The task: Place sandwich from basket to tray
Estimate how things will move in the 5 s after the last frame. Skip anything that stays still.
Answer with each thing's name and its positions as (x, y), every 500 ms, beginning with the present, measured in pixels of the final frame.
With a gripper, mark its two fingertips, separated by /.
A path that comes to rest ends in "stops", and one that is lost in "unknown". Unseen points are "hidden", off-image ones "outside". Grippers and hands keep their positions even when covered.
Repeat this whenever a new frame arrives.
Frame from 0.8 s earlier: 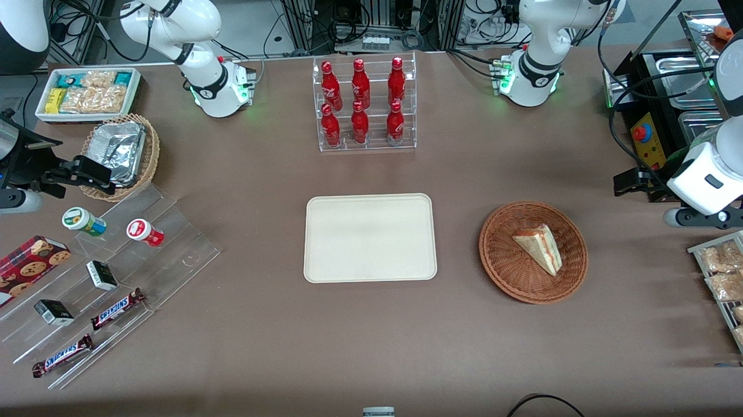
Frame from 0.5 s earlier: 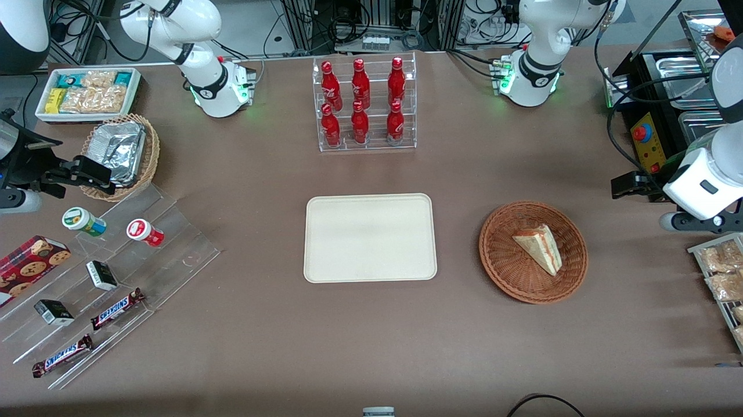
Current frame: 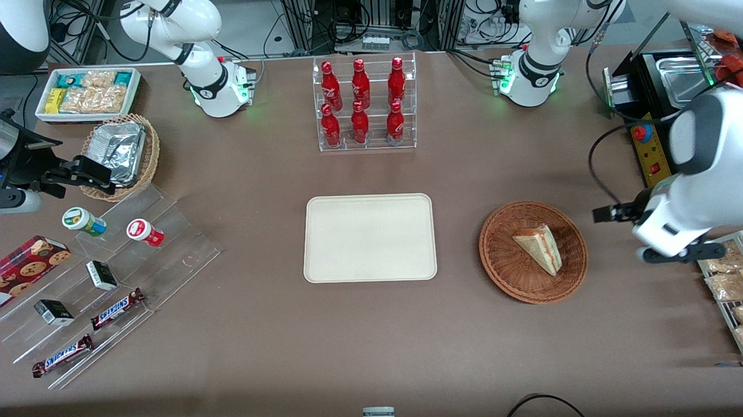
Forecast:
triangular sandwich: (539, 248) (539, 248) (539, 248) (541, 250) (544, 253) (540, 250) (491, 246) (428, 245) (404, 239) (391, 235) (390, 233)
gripper: (599, 217)/(642, 212) (565, 243)/(596, 227) (536, 247)/(562, 228) (533, 245)/(556, 228) (542, 244)/(548, 238) (551, 235)/(556, 232) (488, 229)/(493, 227) (427, 229)/(433, 228) (402, 225)/(407, 224) (390, 221)/(395, 220) (390, 220)/(394, 220)

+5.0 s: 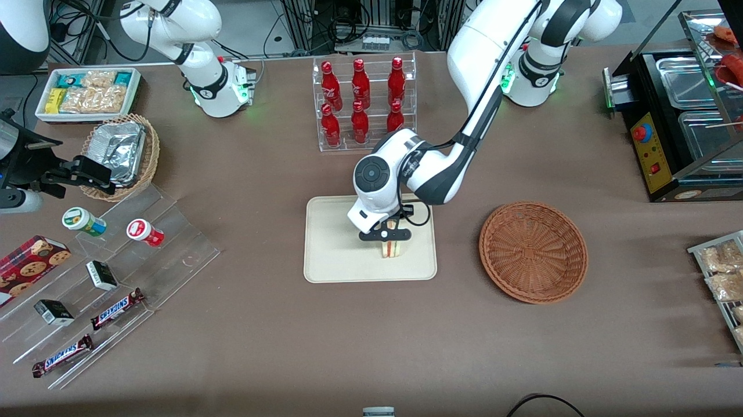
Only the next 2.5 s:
gripper: (390, 220)/(394, 220) (377, 223)/(401, 222) (393, 222)/(429, 217) (479, 195)/(522, 186) (571, 180)/(617, 174) (629, 165)/(676, 161)

